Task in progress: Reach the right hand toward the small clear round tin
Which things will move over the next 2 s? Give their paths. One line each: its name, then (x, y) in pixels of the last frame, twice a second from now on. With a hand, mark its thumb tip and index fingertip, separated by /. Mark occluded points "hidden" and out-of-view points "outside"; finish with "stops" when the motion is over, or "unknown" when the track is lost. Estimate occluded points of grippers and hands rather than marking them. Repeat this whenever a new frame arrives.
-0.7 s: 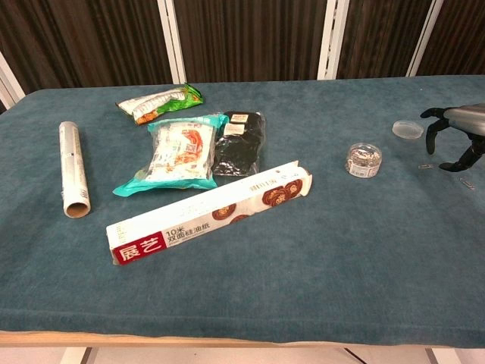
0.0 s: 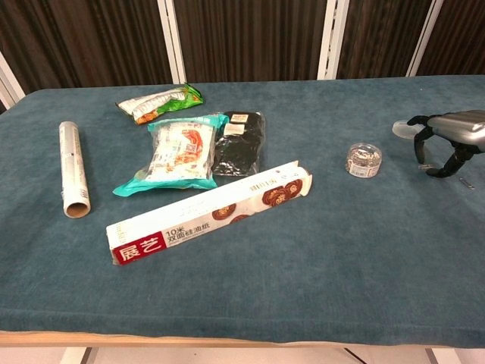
small metal paper clip: (426, 166) (427, 165) (412, 152) (378, 141) (365, 151)
right robot hand: (427, 172)/(421, 162) (429, 168)/(429, 164) (413, 155)/(414, 150) (379, 144)/(380, 139) (374, 147)/(370, 140)

